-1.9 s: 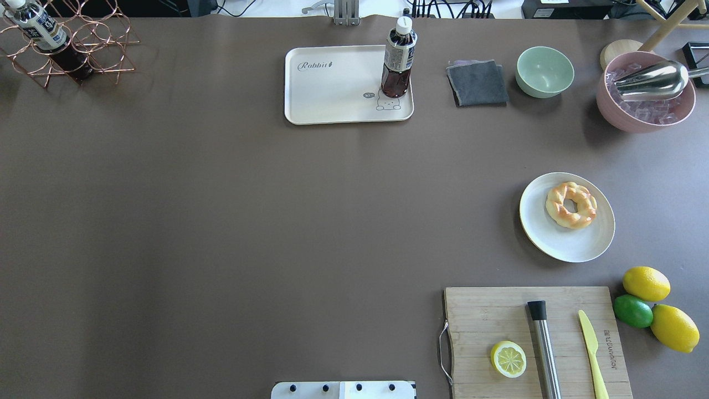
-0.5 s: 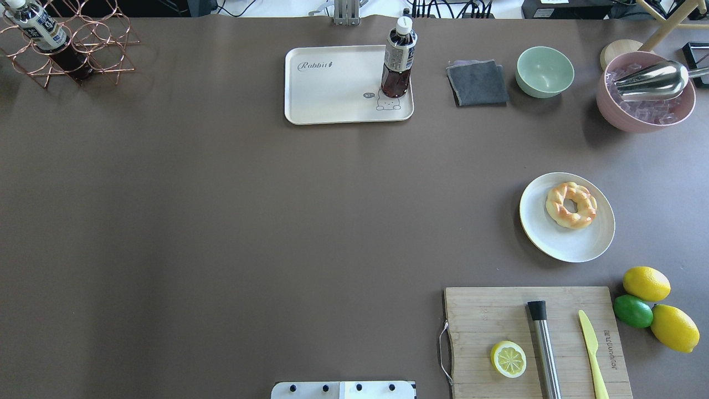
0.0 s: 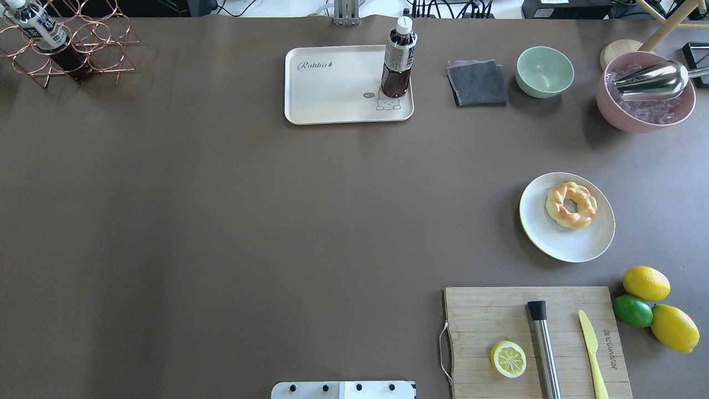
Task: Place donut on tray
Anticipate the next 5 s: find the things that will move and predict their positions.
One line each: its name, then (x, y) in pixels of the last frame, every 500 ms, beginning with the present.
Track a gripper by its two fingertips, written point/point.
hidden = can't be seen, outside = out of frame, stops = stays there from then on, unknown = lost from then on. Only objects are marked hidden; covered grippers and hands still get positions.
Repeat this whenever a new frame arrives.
white round plate: (567, 217) (567, 217) (567, 217) (567, 217) (567, 217) (568, 217) (568, 217) (562, 216) (522, 185) (457, 155) (390, 142)
golden twisted donut: (572, 205) (572, 205) (572, 205) (572, 205) (572, 205) (572, 205) (573, 205) (567, 203) (529, 173) (469, 144) (405, 132)
robot's left gripper: outside outside outside outside outside outside outside outside outside outside (19, 113)/(64, 102)
robot's right gripper: outside (700, 165)/outside (639, 186)/(677, 176) (610, 197)/(644, 191) (611, 203)/(631, 200) (606, 206)/(626, 203) (605, 210)/(619, 209) (605, 207)/(606, 207) (570, 178)/(571, 178) (505, 156)/(507, 156) (432, 144)/(433, 144)

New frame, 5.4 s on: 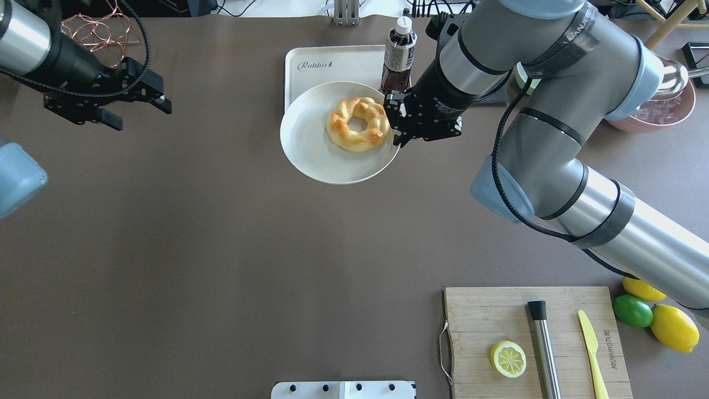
white round plate: (340, 133) (322, 136) (305, 138) (302, 135) (300, 132) (301, 133) (301, 134) (304, 133) (309, 119) (312, 96) (319, 81)
golden twisted donut: (358, 124) (340, 127) (324, 129) (322, 126) (320, 123) (320, 124) (320, 125) (322, 126) (323, 112) (323, 90) (328, 75)
robot's left gripper: (117, 123)/(163, 109) (180, 131)/(226, 114) (203, 143)/(246, 126) (218, 148)/(255, 133) (227, 152)/(255, 141) (241, 148)/(248, 145) (245, 147)/(246, 146) (247, 149)/(248, 149) (262, 135)/(263, 135) (269, 105)/(270, 104) (279, 91)/(280, 90)
robot's right gripper: (398, 142)/(400, 143) (372, 150)/(374, 151) (365, 150)/(367, 151) (363, 147)/(365, 148) (361, 145)/(363, 145) (360, 145)/(362, 145) (356, 144)/(363, 147) (356, 119)/(396, 138) (415, 109)/(461, 131) (460, 109)/(505, 127) (481, 112)/(526, 128)

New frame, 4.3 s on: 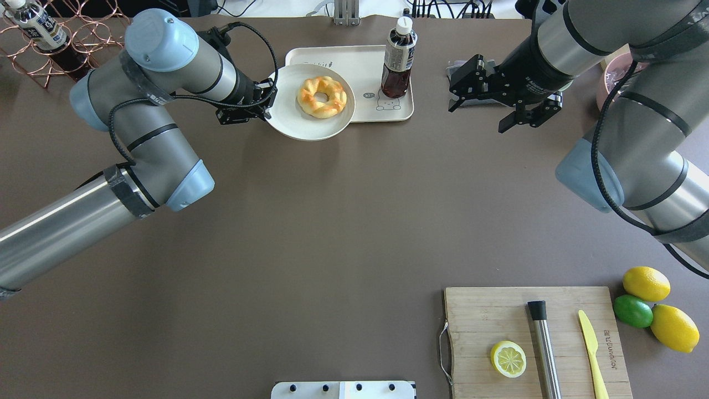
white round plate: (309, 102) (316, 87) (323, 73) (327, 69) (326, 74) stops
golden twisted donut: (321, 96) (326, 81) (331, 65) stops
robot's left gripper: (264, 117)/(266, 117) (278, 92)/(279, 91) (289, 92)/(290, 91) (296, 95)/(297, 94) (296, 97)/(297, 95) (279, 104)/(300, 82) (218, 116)/(253, 94) (103, 129)/(148, 120) outside outside outside
robot's right gripper: (450, 110)/(496, 128) (470, 109)/(515, 126) (500, 118)/(545, 131) (550, 129)/(594, 135) (596, 134)/(641, 136) (604, 137)/(649, 138) (613, 143)/(657, 142) (627, 146)/(672, 145) (663, 141)/(708, 138) (687, 140)/outside (704, 137)/outside

